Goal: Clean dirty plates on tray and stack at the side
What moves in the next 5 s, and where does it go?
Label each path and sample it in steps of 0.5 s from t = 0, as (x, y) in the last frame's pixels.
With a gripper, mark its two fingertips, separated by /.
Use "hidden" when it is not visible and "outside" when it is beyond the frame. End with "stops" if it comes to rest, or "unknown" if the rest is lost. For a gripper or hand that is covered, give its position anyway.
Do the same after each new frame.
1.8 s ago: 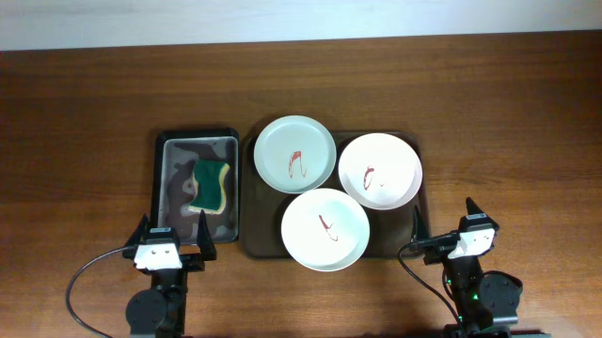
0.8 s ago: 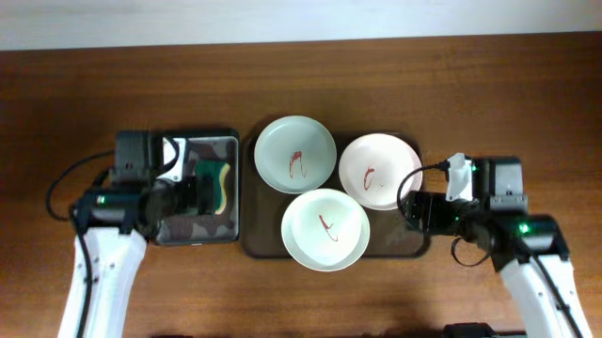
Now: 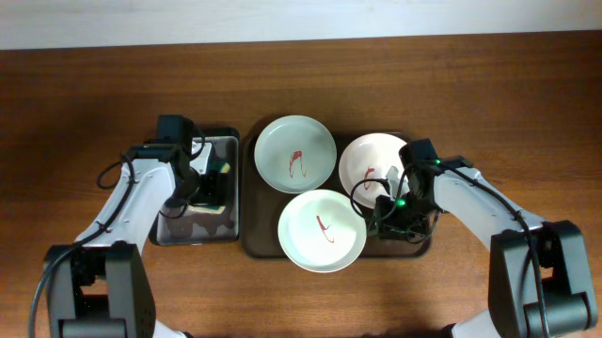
green and yellow sponge: (209, 186) (211, 189) (216, 194) hidden hidden (233, 176) (315, 205) (315, 203) (306, 205) (298, 208) (241, 177)
cream white plate: (322, 231) (322, 231) (322, 231) (320, 226) (318, 220) (318, 220) (318, 220) (306, 210) (303, 211) (302, 213) (310, 212)
pale blue-green plate: (294, 154) (294, 154) (294, 154) (293, 150) (292, 145) (292, 145) (292, 145) (286, 129) (285, 126) stops
robot's left gripper: (194, 200)/(229, 198) (204, 196)/(219, 195) (217, 202)/(217, 202) (208, 178)/(208, 178) (184, 152)/(184, 152) (224, 180)/(224, 180) (316, 215)/(316, 215) (311, 213)/(311, 213) (304, 212)/(304, 212) (294, 217)/(294, 217) (237, 180)/(237, 180)
robot's right gripper: (369, 234)/(379, 236) (359, 225)/(382, 227) (358, 224)/(373, 224) (359, 215)/(359, 215) (359, 213)/(359, 213) (358, 213)/(359, 213) (358, 213)/(359, 213) (356, 214)/(356, 214) (333, 211)/(343, 212) (345, 219)/(345, 219) (349, 220)/(357, 222)

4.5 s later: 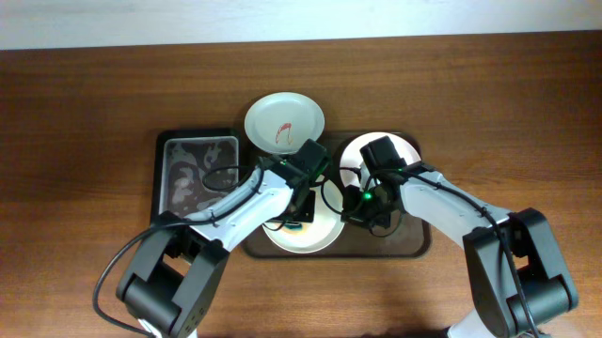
green and yellow sponge: (297, 208) (237, 175) (218, 185) (211, 190) stops
cream white plate: (302, 213) (310, 212) (322, 191) (319, 166) (319, 145) (414, 158) (483, 170) stops
pale blue-green plate: (284, 123) (284, 123) (284, 123) (284, 123) (284, 123) (284, 123) (285, 125) (287, 132) (295, 161) (290, 180) (284, 198)
robot's left gripper: (291, 218)/(291, 218) (232, 179)/(232, 179) (213, 195)/(213, 195) (192, 184)/(223, 181) (210, 178)/(211, 178) (210, 203)/(216, 202) (206, 203)/(221, 202) stops
robot's right gripper: (345, 220)/(345, 220) (349, 220)/(357, 222) (369, 188)/(369, 188) (354, 152)/(354, 152) (358, 149)/(359, 149) (518, 158)/(518, 158) (501, 175)/(518, 189) (312, 129)/(337, 130) (328, 186)/(333, 187) (322, 174)/(339, 173) (324, 197)/(324, 197)

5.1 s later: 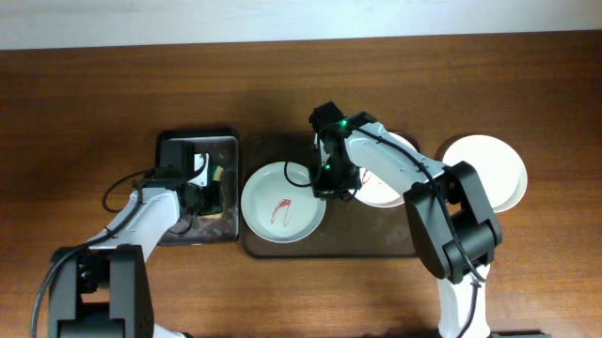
green and yellow sponge: (210, 192) (210, 190) (211, 189) (192, 161) (180, 146) (198, 171) (250, 196) (284, 205) (277, 202) (276, 204) hidden
robot's left gripper: (208, 203)/(218, 202) (189, 188)/(230, 184) (212, 186)/(212, 186) (179, 144)/(179, 144) (184, 148)/(184, 148) (213, 182)/(213, 182) (253, 184)/(253, 184) (292, 207)/(292, 207) (265, 194)/(265, 194) (274, 204)/(274, 204) (265, 196)/(265, 196)

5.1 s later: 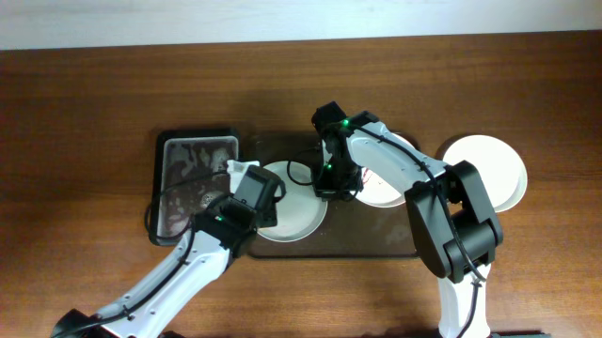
green and yellow sponge: hidden hidden (193, 197) (190, 198) (178, 199) stops
pale blue-green plate: (285, 201) (316, 171) (339, 147) (331, 150) (355, 147) (453, 139) (475, 162) (487, 172) stops
pale pink plate: (381, 169) (381, 169) (381, 169) (381, 169) (381, 169) (381, 169) (381, 169) (378, 168) (375, 168) (360, 168) (354, 168)
dark brown tray: (335, 194) (335, 194) (335, 194) (335, 194) (335, 194) (335, 194) (335, 194) (332, 194) (330, 194) (316, 195) (316, 195)
soapy water pan: (196, 187) (196, 187) (196, 187) (193, 187) (181, 189) stops
robot's left gripper: (254, 200)/(254, 200) (200, 195)/(200, 195) (166, 198)/(198, 191) (168, 192)/(168, 192) (146, 177)/(156, 173) (186, 182)/(195, 180) stops
robot's right gripper: (324, 200)/(324, 200) (363, 165)/(363, 165) (370, 138)/(370, 138) (372, 139)/(372, 139) (370, 140)/(371, 140) (509, 172)/(509, 173) (444, 157)/(471, 168) (405, 178)/(423, 183) (407, 181)/(422, 186) (397, 182)/(410, 185) (379, 189)/(389, 191)

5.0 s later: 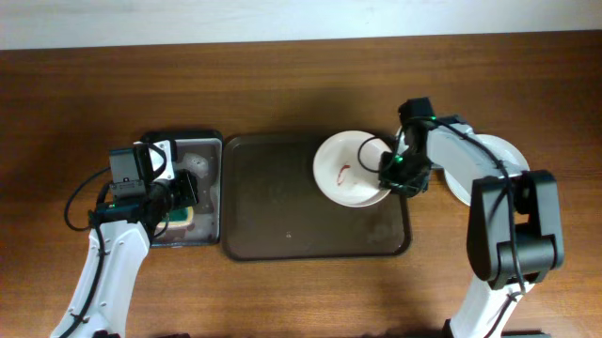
green and yellow sponge: (176, 200) (176, 200) (176, 200) (177, 199) (187, 182) (184, 158) (172, 138) (170, 134) (172, 146) (199, 190) (265, 189)
pale pink plate: (354, 168) (314, 180) (309, 186) (310, 186) (310, 186) (310, 186) (310, 186) (310, 186) (310, 186) (308, 189) (296, 201)
robot's left gripper: (184, 184)/(195, 181) (184, 184)/(196, 181) (185, 192)/(197, 189) (168, 201)/(185, 197) (185, 181)/(185, 181) (179, 156)/(179, 156) (166, 139)/(166, 139) (164, 137)/(164, 137) (163, 146)/(163, 146) (181, 188)/(181, 188) (261, 188)/(261, 188)
robot's right gripper: (379, 189)/(389, 191) (352, 181)/(361, 182) (348, 190)/(348, 190) (347, 191)/(350, 192) (348, 192)/(350, 192) (348, 192)/(350, 192) (348, 193)/(350, 193) (348, 193)/(350, 193) (348, 193)/(350, 193) (348, 193)/(350, 194) (335, 202)/(335, 202)

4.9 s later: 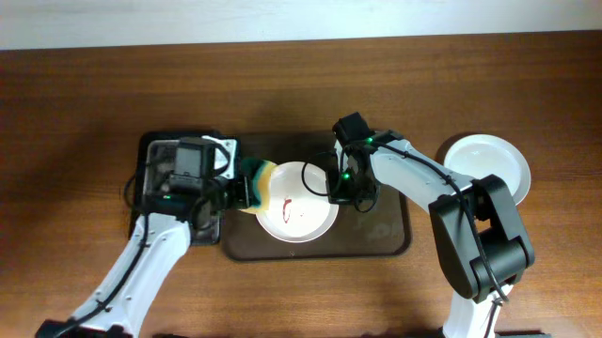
green and yellow sponge: (258, 186) (296, 199) (280, 199) (286, 202) (285, 200) (284, 198) (301, 210) hidden (221, 179) (214, 183) (206, 187)
pale pink plate: (296, 201) (297, 201) (297, 200) (297, 200) (297, 200) (297, 200) (297, 200) (295, 199) (297, 196) (307, 182) (318, 168)
robot's left gripper: (251, 184)/(251, 184) (297, 198)/(297, 198) (271, 192)/(271, 192) (281, 202)/(295, 202) (289, 202)/(289, 202) (282, 199)/(282, 199) (297, 209)/(297, 209) (274, 186)/(274, 186) (198, 181)/(198, 181) (190, 193)/(210, 191) (186, 195)/(214, 192)
robot's right gripper: (335, 202)/(335, 202) (335, 202)/(335, 202) (335, 202)/(336, 202) (335, 202)/(336, 202) (335, 202)/(336, 202) (335, 202)/(336, 202) (335, 202)/(336, 202) (332, 203)/(339, 203) (334, 202)/(338, 202) (350, 195)/(350, 195) (382, 169)/(382, 169)

